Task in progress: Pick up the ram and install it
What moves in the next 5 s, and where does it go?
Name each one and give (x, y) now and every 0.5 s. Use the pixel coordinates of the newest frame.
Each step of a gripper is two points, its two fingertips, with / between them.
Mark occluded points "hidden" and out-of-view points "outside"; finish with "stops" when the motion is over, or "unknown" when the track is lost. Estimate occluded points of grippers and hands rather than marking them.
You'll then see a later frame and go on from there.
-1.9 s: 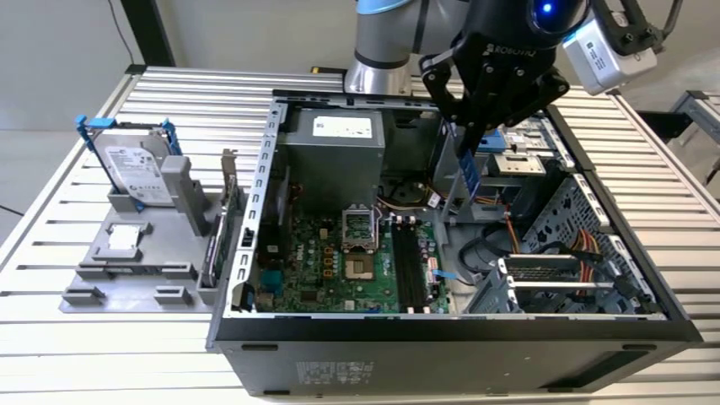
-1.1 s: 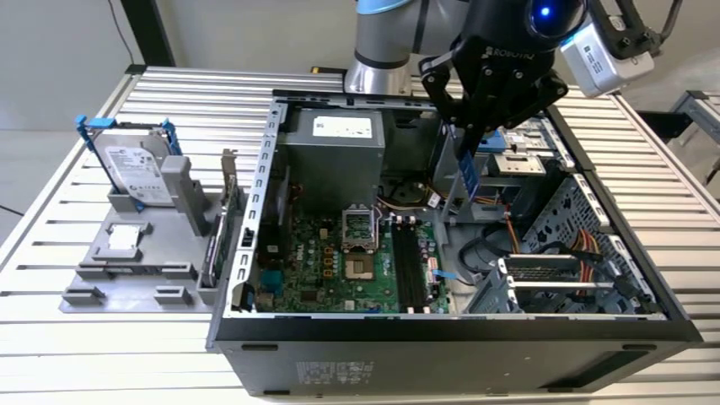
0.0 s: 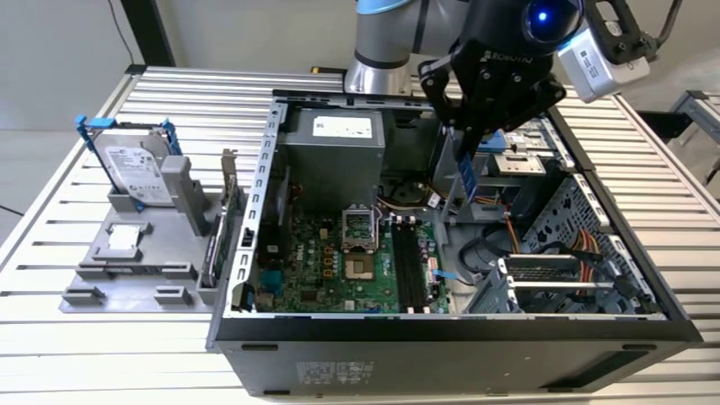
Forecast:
blue RAM stick: (465, 168) (464, 168) (464, 169) (464, 170) (464, 171) (465, 173) (463, 177) (461, 181) (460, 185) (458, 189) (457, 193)
gripper: (462, 155)/(462, 155) (461, 156)/(461, 156) (461, 157)/(461, 157) (461, 157)/(461, 157) (461, 158)/(461, 158) (462, 159)/(462, 159) (462, 164)/(462, 164) (461, 167)/(461, 167) (459, 173)/(459, 173) (456, 179)/(456, 179) (454, 184)/(454, 184)

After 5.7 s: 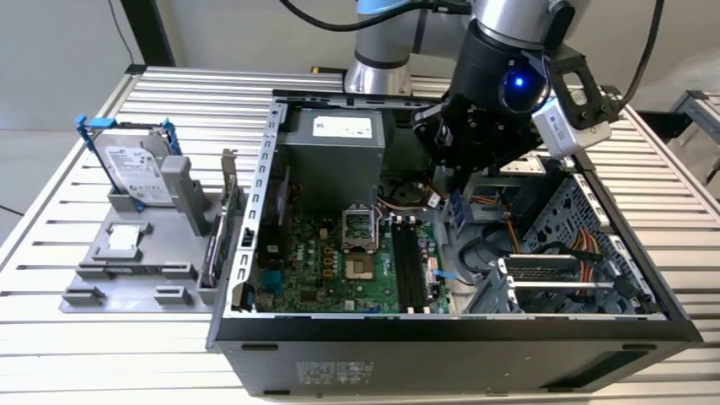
blue RAM stick: (454, 199) (454, 202) (453, 206) (451, 211) (450, 215) (449, 219) (448, 223) (446, 228) (446, 233) (444, 236) (443, 240)
gripper: (453, 188)/(453, 188) (453, 190)/(453, 190) (451, 194)/(451, 194) (449, 200)/(449, 200) (448, 205)/(448, 205) (447, 208)/(447, 208) (446, 213)/(446, 213) (445, 217)/(445, 217) (443, 221)/(443, 221) (442, 226)/(442, 226) (442, 229)/(442, 229)

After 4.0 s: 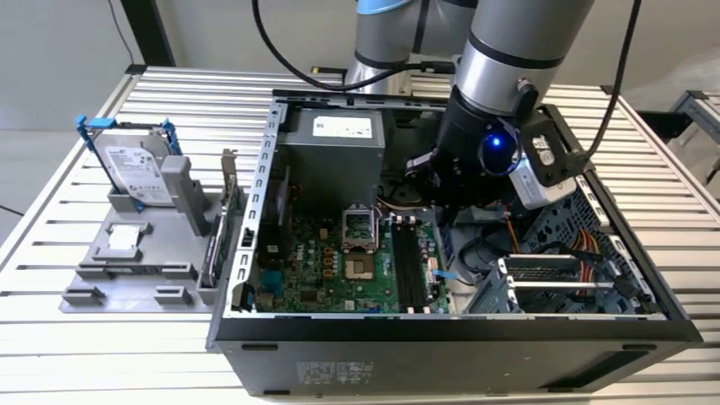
blue RAM stick: (446, 233) (444, 236) (443, 240) (443, 243) (442, 246) (441, 249) (440, 252) (439, 254) (437, 257) (435, 260) (432, 262)
gripper: (443, 221)/(443, 221) (442, 226)/(442, 226) (442, 229)/(442, 229) (441, 232)/(441, 232) (441, 235)/(441, 235) (440, 239)/(440, 239) (440, 243)/(440, 243) (439, 247)/(439, 247) (437, 249)/(437, 249) (435, 251)/(435, 251) (433, 253)/(433, 253)

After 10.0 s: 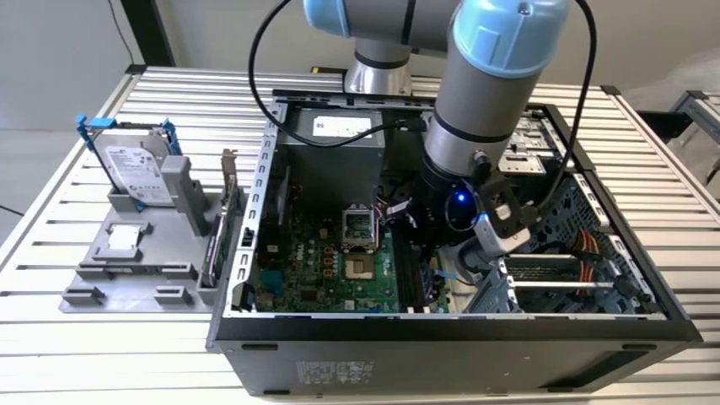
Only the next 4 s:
gripper: (423, 258)/(423, 258) (422, 258)/(422, 258) (421, 260)/(421, 260) (421, 260)/(421, 260) (421, 260)/(421, 260) (421, 260)/(421, 260) (454, 254)/(393, 253) (459, 245)/(395, 244) (425, 249)/(425, 249)

